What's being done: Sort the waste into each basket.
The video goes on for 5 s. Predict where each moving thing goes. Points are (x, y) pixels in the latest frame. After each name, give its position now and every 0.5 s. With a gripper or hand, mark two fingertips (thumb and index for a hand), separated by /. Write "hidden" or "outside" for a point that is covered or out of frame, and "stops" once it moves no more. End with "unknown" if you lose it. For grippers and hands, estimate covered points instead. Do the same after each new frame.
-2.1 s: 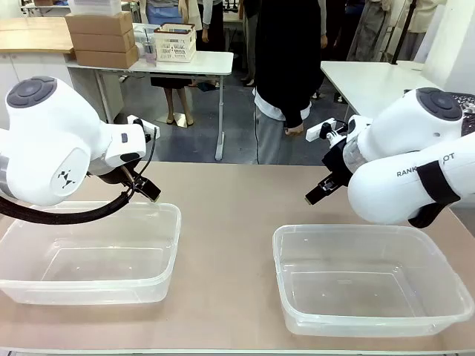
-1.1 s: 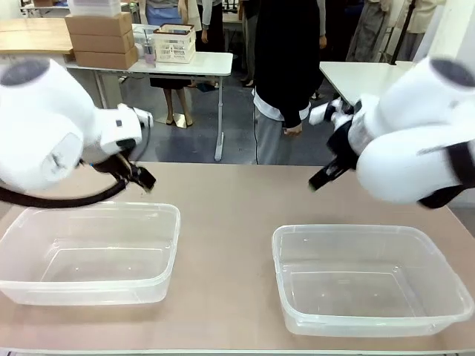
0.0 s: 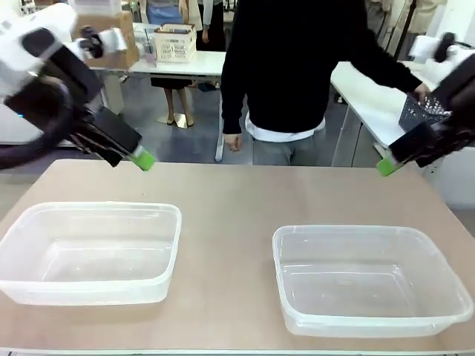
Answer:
dark gray perforated basket: (448, 122) (419, 137) (396, 183) (396, 183) (396, 183) (397, 183) (397, 183) hidden (397, 183) stops
crushed red can: hidden (429, 139) (375, 185) (375, 185) (378, 188) (385, 186) (393, 171) hidden hidden (405, 185) (397, 184)
crushed red can: hidden (459, 152) (421, 201) (421, 201) (422, 201) (423, 200) (419, 201) hidden hidden (419, 203) (419, 203)
plastic bottle with purple label and blue cap: hidden (439, 145) (399, 188) (399, 188) (402, 189) (403, 189) (397, 189) hidden hidden hidden hidden
clear plastic bottle: hidden (397, 133) (371, 178) (371, 178) (371, 178) (371, 178) hidden hidden hidden hidden hidden
hand on the left: (239, 148)/(235, 151) (267, 145)/(262, 151) (266, 156)/(262, 159) (263, 152)/(259, 156) (328, 171)/(327, 177) (399, 185)/(402, 195) outside outside outside outside outside
hand on the right: (422, 102)/(430, 99) (422, 113)/(435, 108) (407, 161)/(425, 156) (409, 159)/(429, 158) (405, 156)/(421, 162) (402, 161)/(407, 163) (413, 165)/(422, 163) outside outside outside (416, 182)/(426, 194)
robot's left gripper: (149, 168)/(120, 160) (21, 53)/(29, 103) outside/(4, 100) outside/(1, 98) outside/(1, 98) outside outside outside outside outside outside
robot's right gripper: (416, 164)/(380, 172) outside outside outside outside (401, 148)/(376, 110) (262, 244)/(213, 237) (268, 236)/(220, 228) (198, 232)/(147, 228) stops

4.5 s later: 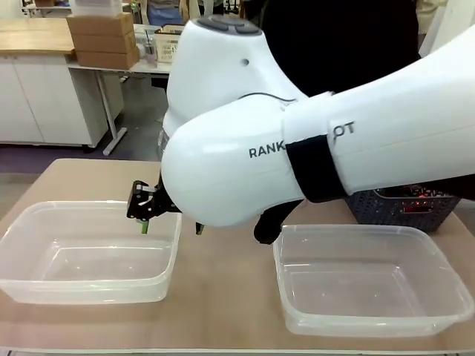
clear plastic bin: (88, 252) (88, 252) (88, 252) (88, 252) (88, 252) (88, 252) (88, 252) (89, 250) (88, 223) (94, 175) (102, 173)
crushed red can: (405, 185) (397, 184) (392, 186) (390, 188) (391, 188) (401, 185) (399, 180) hidden hidden (391, 165) (392, 184)
crushed black can: hidden hidden hidden hidden hidden hidden (386, 180) (378, 178) (377, 174) (381, 164) (384, 152)
plastic bottle with purple label and blue cap: hidden hidden (407, 193) (405, 193) (401, 193) (395, 188) (395, 188) (393, 188) (390, 187) stops
hand on the left: outside outside outside outside (393, 189)/(410, 194) (393, 172)/(407, 179) (392, 176)/(405, 180) (409, 186)/(426, 196) (403, 177)/(418, 187) (381, 161)/(386, 175) (377, 155)/(375, 171)
hand on the right: outside (416, 182)/(426, 194) outside (405, 162)/(419, 166) (387, 165)/(401, 168) (397, 165)/(411, 182) outside outside (395, 146)/(407, 152) (403, 149)/(410, 157) (404, 163)/(411, 178)
robot's left gripper: outside outside outside (47, 239)/(11, 242) (49, 244)/(14, 247) (40, 253)/(26, 254) (30, 253)/(29, 253) (28, 253)/(27, 253) (22, 227)/(21, 227) (31, 162)/(30, 162) (27, 168)/(25, 168)
robot's right gripper: (196, 232)/(146, 228) (196, 233)/(146, 229) (204, 252)/(159, 247) (195, 264)/(151, 260) (194, 263)/(150, 259) (183, 262)/(168, 261) (173, 263)/(171, 262) (178, 264)/(176, 263) (182, 241)/(180, 241) (206, 187)/(204, 187) (202, 190)/(199, 190)

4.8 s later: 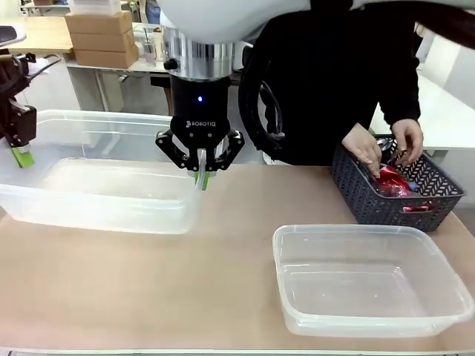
clear plastic bin: (95, 171) (113, 174) (220, 178) (247, 185) stops
crushed red can: (392, 179) (392, 190) (384, 183) (387, 179) (397, 171) hidden hidden (245, 171) (254, 182) stops
crushed black can: (384, 153) (382, 151) (387, 151) (386, 154) (390, 152) (389, 151) (387, 149) (386, 147) hidden (237, 130) (233, 161)
crushed red can: (414, 205) (414, 205) (412, 203) (401, 195) (397, 185) (396, 188) (396, 188) (396, 188) (396, 187) (386, 173) (361, 139)
plastic bottle with purple label and blue cap: (390, 187) (387, 179) (390, 182) (392, 185) (395, 182) stops
hand on the left: (379, 157)/(378, 176) (373, 151)/(370, 165) (381, 151)/(377, 165) (386, 169)/(381, 180) (385, 168)/(381, 183) (386, 133)/(384, 142) (302, 147)/(286, 156) (287, 135)/(271, 144) (305, 107)/(291, 124) (267, 111)/(240, 136) (301, 105)/(287, 129)
hand on the right: (402, 149)/(405, 164) (406, 184)/(421, 200) (399, 185)/(413, 197) (399, 182)/(413, 193) (406, 159)/(420, 170) (393, 132)/(387, 141) (388, 137)/(391, 149) (386, 139)/(393, 154) outside (385, 174)/(413, 181) outside
robot's left gripper: (28, 166)/(27, 166) (49, 177)/(47, 177) (137, 180)/(136, 180) (165, 180)/(164, 181) stops
robot's right gripper: (203, 188)/(200, 188) (219, 179)/(217, 179) (310, 179)/(307, 179) (332, 195)/(330, 195) stops

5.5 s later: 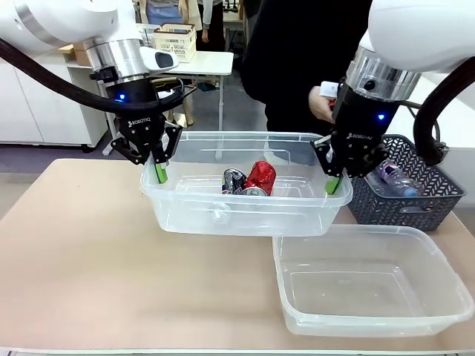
clear plastic bin: (246, 184) (246, 184) (246, 184) (246, 184) (246, 184) (239, 156) (239, 148) (239, 140) (239, 139) (240, 143) (240, 148)
crushed red can: (258, 183) (254, 183) (248, 182) (248, 182) (249, 182) (242, 155) (241, 149) (240, 142) (240, 141) (242, 145) (243, 149)
crushed black can: (229, 193) (226, 193) (223, 193) (223, 193) (223, 193) (219, 166) (220, 158) (220, 151) (220, 149) (223, 153) (224, 156)
crushed red can: (336, 105) (276, 171) (293, 188) (278, 188) (278, 188) (271, 162) (269, 154) (267, 146) (266, 145) (265, 149) (263, 154)
hand on the left: (335, 100)/(335, 122) (283, 156)/(265, 166) (255, 131)/(246, 136) (205, 104)/(207, 131) (183, 102)/(183, 138) (177, 99)/(182, 142) (181, 99)/(184, 140) (186, 98)/(185, 137) (187, 98)/(186, 136) (192, 103)/(190, 141) (194, 108)/(191, 144)
hand on the right: outside (393, 119)/(390, 125) (393, 117)/(389, 125) (327, 122)/(314, 133) (310, 103)/(300, 152) (305, 103)/(301, 154) (301, 103)/(297, 145) (298, 102)/(294, 137) (297, 102)/(293, 136) (296, 108)/(291, 143) (295, 113)/(290, 149)
robot's left gripper: (164, 182)/(162, 182) (164, 182)/(162, 182) (164, 182)/(162, 182) (164, 182)/(162, 182) (164, 182)/(162, 182) (165, 158)/(163, 159) (175, 140)/(173, 141) (175, 141)/(174, 141) (180, 139)/(168, 141) (186, 129)/(165, 132) (186, 118)/(152, 123)
robot's right gripper: (332, 192)/(330, 192) (332, 192)/(330, 192) (332, 192)/(330, 192) (332, 192)/(330, 192) (332, 192)/(330, 192) (322, 165)/(320, 165) (307, 143)/(306, 143) (307, 142)/(306, 142) (313, 142)/(301, 141) (324, 127)/(302, 126) (332, 125)/(297, 123)

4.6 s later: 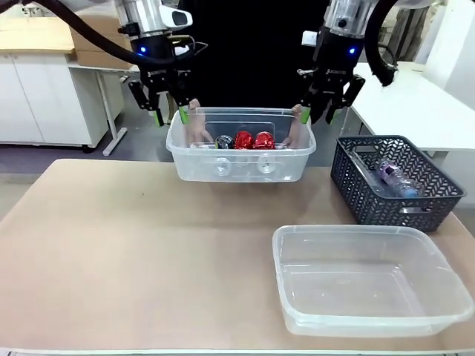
clear plastic bin: (240, 145) (240, 148) (240, 148) (242, 149) (241, 149) (228, 144) (193, 129) (112, 132) (71, 179) stops
crushed red can: (243, 146) (243, 149) (242, 149) (244, 150) (243, 151) (231, 145) (196, 129) (124, 124) (100, 171) stops
crushed black can: (223, 154) (224, 156) (224, 157) (226, 158) (224, 158) (212, 153) (191, 139) hidden (94, 160) stops
crushed red can: (265, 151) (263, 154) (262, 154) (264, 155) (263, 155) (251, 150) (212, 135) (117, 135) (88, 181) stops
hand on the left: (193, 105)/(191, 142) (194, 108)/(191, 144) (193, 108)/(192, 144) (194, 109)/(192, 146) (193, 110)/(191, 146) (178, 108)/(180, 140) (142, 96)/(146, 125) (90, 103)/(85, 113) (77, 142)/(67, 136) outside outside
hand on the right: (295, 109)/(291, 145) (294, 113)/(290, 149) (293, 113)/(290, 149) (295, 114)/(291, 151) (293, 115)/(290, 151) (281, 111)/(279, 146) (266, 100)/(265, 138) outside outside outside outside
robot's left gripper: (190, 120)/(156, 124) (186, 121)/(152, 125) (187, 123)/(152, 127) (187, 123)/(152, 127) (183, 126)/(146, 128) (152, 165)/(106, 164) (153, 178)/(107, 177) (242, 221)/(194, 217) (296, 270)/(247, 264) (298, 275)/(249, 271) (300, 293)/(254, 294)
robot's right gripper: (333, 121)/(298, 119) (332, 127)/(297, 124) (332, 127)/(297, 125) (332, 127)/(297, 125) (343, 125)/(306, 121) (423, 170)/(381, 159) (434, 182)/(391, 172) outside/(451, 200) outside outside outside/(441, 261)

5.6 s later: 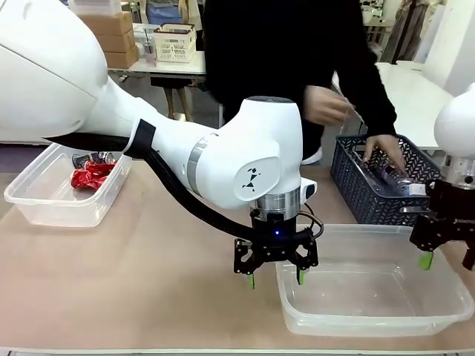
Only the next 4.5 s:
clear plastic bin: (369, 280) (369, 280) (369, 280) (369, 279) (366, 273) (332, 244) (299, 218) (267, 198) (245, 184) (255, 191)
plastic bottle with purple label and blue cap: (397, 179) (390, 166) (386, 158) (394, 166) (398, 178) hidden hidden hidden (384, 182) (383, 182)
clear plastic bottle: (371, 178) (376, 180) (380, 182) (382, 185) (386, 185) hidden hidden hidden (403, 187) (401, 187)
hand on the left: (349, 106)/(347, 116) (373, 134)/(368, 148) (390, 159)/(385, 175) (381, 164)/(382, 182) (388, 158)/(379, 182) (385, 147)/(376, 166) (384, 144)/(377, 159) (385, 153)/(386, 169) (384, 160)/(388, 176) (374, 163)/(370, 177)
hand on the right: (366, 160)/(403, 173) (373, 149)/(397, 161) (381, 140)/(395, 155) (391, 141)/(406, 167) (388, 151)/(405, 170) outside outside outside (391, 169)/(416, 180) (376, 171)/(406, 184)
robot's left gripper: (300, 284)/(255, 286) (283, 286)/(276, 286) (279, 283)/(276, 283) (279, 281)/(277, 281) (271, 270)/(269, 270) (217, 235)/(215, 235) (207, 235)/(205, 235) (183, 195)/(181, 195) (163, 192)/(161, 192) (174, 193)/(173, 194)
robot's right gripper: (470, 273)/(425, 269) (443, 272)/(436, 272) (437, 273)/(435, 273) (437, 273)/(434, 273) (463, 276)/(460, 275) (430, 223)/(427, 222) (408, 213)/(405, 213) (358, 186)/(355, 185) (318, 168)/(316, 168) (341, 184)/(338, 184)

